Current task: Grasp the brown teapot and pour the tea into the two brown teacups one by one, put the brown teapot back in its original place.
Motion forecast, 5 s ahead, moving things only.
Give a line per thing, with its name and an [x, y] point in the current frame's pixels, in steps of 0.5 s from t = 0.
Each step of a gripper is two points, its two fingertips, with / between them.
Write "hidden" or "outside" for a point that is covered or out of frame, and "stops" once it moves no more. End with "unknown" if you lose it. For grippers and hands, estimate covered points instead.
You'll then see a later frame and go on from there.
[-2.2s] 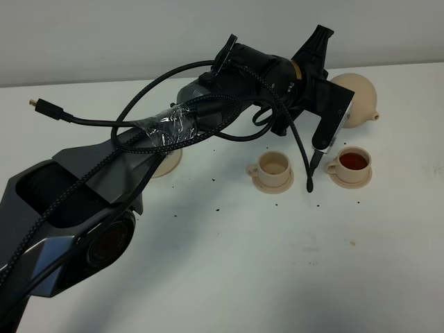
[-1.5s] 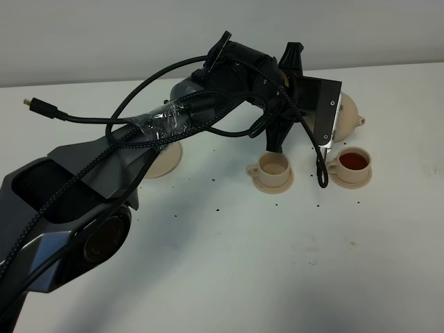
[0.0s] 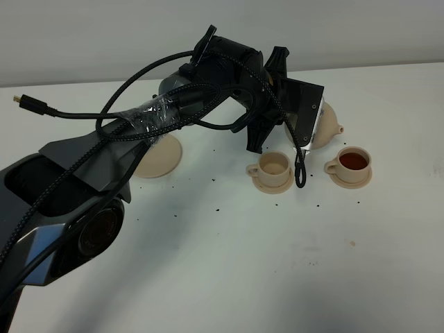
brown teapot: [312, 124] [307, 125] [303, 125] [303, 126] [298, 112] [253, 110] [232, 120] [231, 132] [230, 135] [229, 138] [228, 141]
black robot gripper: [282, 125]/[284, 119] [276, 124]/[278, 118] [272, 124]/[274, 118] [271, 125]/[273, 119] [265, 111]/[267, 105] [219, 108]/[221, 102] [199, 121]/[202, 115] [200, 134]/[203, 128] stops

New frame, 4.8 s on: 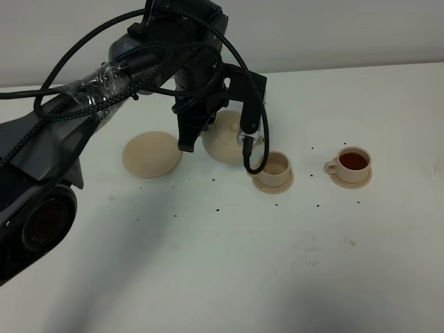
brown teapot: [228, 137] [229, 148] [230, 148] [230, 148] [230, 149] [226, 141] [231, 138] [236, 135] stops
black robot gripper: [201, 131]/[203, 125] [203, 139]/[206, 133] [204, 140]/[207, 134] [205, 140]/[207, 134] [205, 140]/[208, 134] [203, 130]/[206, 123] [210, 124]/[213, 118] [217, 119]/[221, 112] [221, 117]/[224, 111] [223, 116]/[226, 109] [223, 113]/[227, 107]

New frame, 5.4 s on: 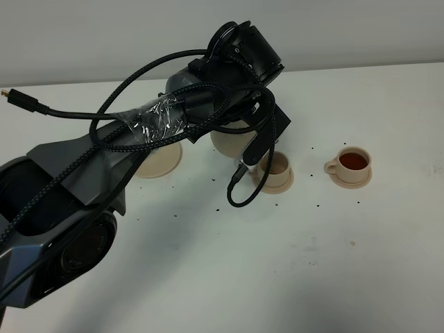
brown teapot: [237, 132] [240, 129] [243, 127] [245, 125] [247, 124] [248, 123] [249, 122] [250, 121] [250, 121] [250, 121] [254, 128]
black robot gripper: [223, 112]/[227, 105] [227, 109]/[230, 103] [230, 106]/[233, 100] [232, 104]/[236, 98] [233, 104]/[237, 97] [236, 102]/[239, 96] [238, 100]/[241, 94] [239, 99]/[242, 93] [239, 99]/[243, 92] [240, 99]/[243, 93] [245, 105]/[249, 99]

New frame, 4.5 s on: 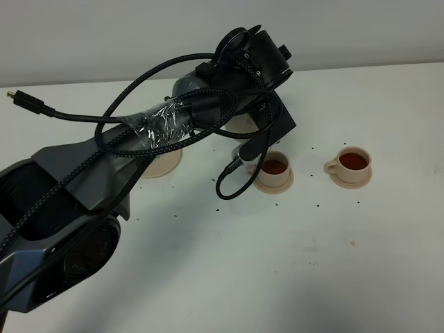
brown teapot: [250, 121] [254, 128] [255, 129] [257, 128] [258, 128] [259, 132] [260, 135] [260, 136] stops
black robot gripper: [239, 99]/[243, 92] [245, 105]/[248, 99] [247, 105]/[250, 99] [249, 105]/[253, 99] [250, 105]/[253, 99] [251, 108]/[255, 102] [254, 111]/[257, 105] stops

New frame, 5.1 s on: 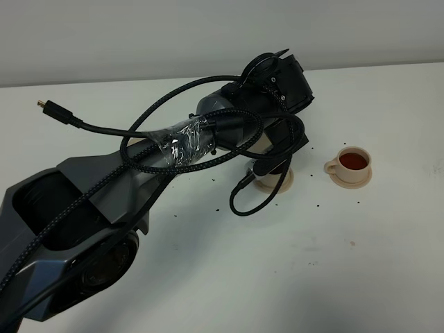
brown teapot: [263, 138] [252, 135] [241, 132] [232, 130] [228, 134] [224, 138] [216, 136] [204, 126] [192, 116] [170, 102] [152, 108]
black robot gripper: [255, 114]/[258, 108] [239, 115]/[242, 109] [223, 115]/[227, 109] [209, 118]/[213, 111] [202, 126]/[205, 120] [195, 134]/[197, 128] [187, 138]/[188, 132] [178, 133]/[177, 128] [169, 129]/[165, 125] [151, 120]/[146, 116] [135, 126]/[129, 123]

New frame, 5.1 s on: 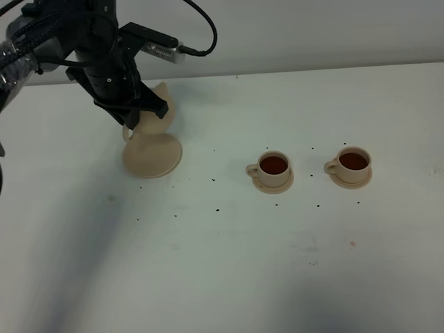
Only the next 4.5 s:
brown teapot: [149, 111] [141, 137] [143, 138] [148, 143] [151, 146] stops
black robot gripper: [132, 129]/[126, 126] [124, 156]/[119, 153] [127, 159]/[122, 156] [133, 164]/[127, 161] [136, 167]/[130, 164] [137, 170]/[126, 166] [138, 174]/[119, 168] [134, 177]/[108, 169] [106, 181]/[79, 173] [78, 211]/[51, 205]

